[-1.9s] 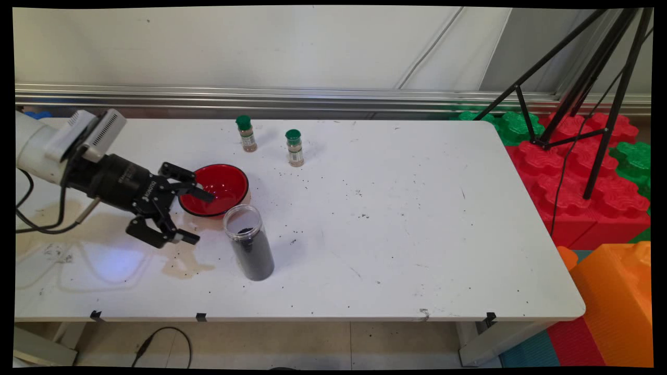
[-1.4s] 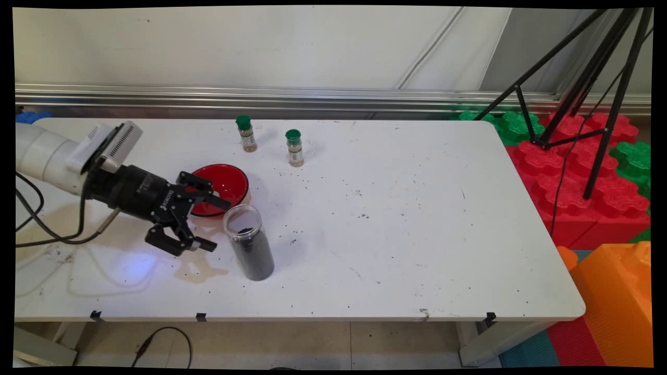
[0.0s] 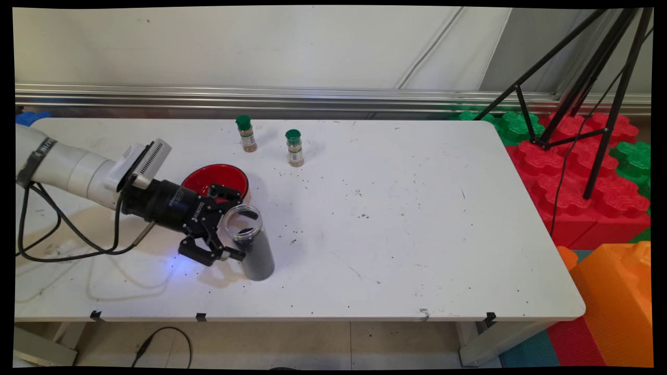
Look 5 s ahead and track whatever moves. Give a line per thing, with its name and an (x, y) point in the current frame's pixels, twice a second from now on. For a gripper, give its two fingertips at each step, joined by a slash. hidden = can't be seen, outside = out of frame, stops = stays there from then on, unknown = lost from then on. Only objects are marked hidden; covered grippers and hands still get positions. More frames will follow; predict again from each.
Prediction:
clear bottle of dark granules: (250, 244) (251, 244) (252, 241) (255, 221) (259, 188) (261, 150) (258, 119) (249, 99) (237, 97) (225, 96) (216, 103)
black two-finger gripper: (244, 257)/(257, 217) (250, 255)/(259, 222) (256, 249)/(261, 222) (258, 228)/(261, 202) (262, 192)/(262, 167) (265, 155)/(263, 131) (263, 123)/(260, 102) (256, 102)/(253, 83) (245, 101)/(242, 81) (234, 102)/(231, 82) (226, 112)/(224, 89)

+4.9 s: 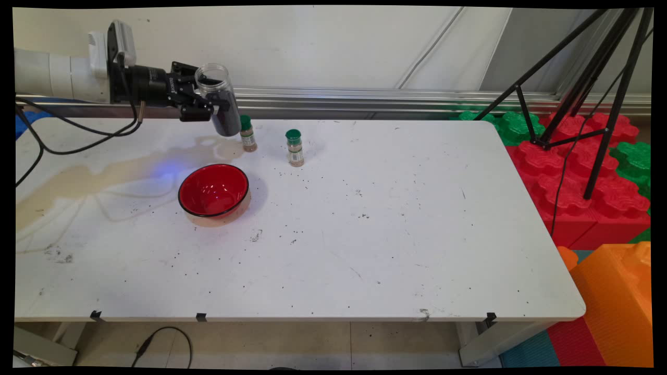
clear bottle of dark granules: (218, 101) (212, 107) (206, 115) (203, 118) (200, 121) (198, 126) (198, 130) (199, 132) (201, 132) stops
black two-finger gripper: (227, 110)/(225, 87) (221, 117)/(220, 91) (216, 126)/(215, 98) (213, 130)/(212, 101) (210, 136)/(210, 106) (208, 142)/(210, 112) (207, 146)/(210, 118) (205, 148)/(210, 122) (205, 146)/(211, 125) stops

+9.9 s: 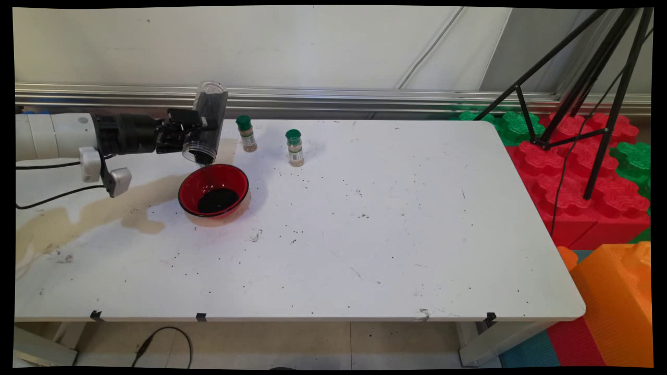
black two-finger gripper: (207, 132)/(216, 127) (205, 135)/(212, 124) (203, 138)/(211, 120) (202, 139)/(208, 116) (201, 141)/(207, 113) (201, 141)/(206, 110) (203, 140)/(204, 108) (205, 135)/(204, 105) (207, 130)/(204, 102) (209, 124)/(204, 99) (210, 119)/(205, 97)

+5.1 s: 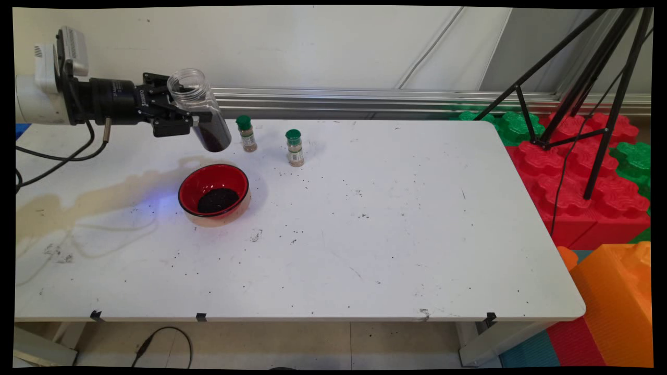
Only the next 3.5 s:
clear bottle of dark granules: (200, 111) (206, 114) (216, 130) (228, 156) (241, 184) (250, 206) (255, 221) (256, 227)
black two-finger gripper: (211, 118)/(205, 96) (216, 120)/(211, 99) (225, 135)/(221, 112) (236, 162)/(234, 138) (248, 192)/(247, 167) (257, 215)/(256, 188) (260, 230)/(259, 201) (261, 240)/(262, 208)

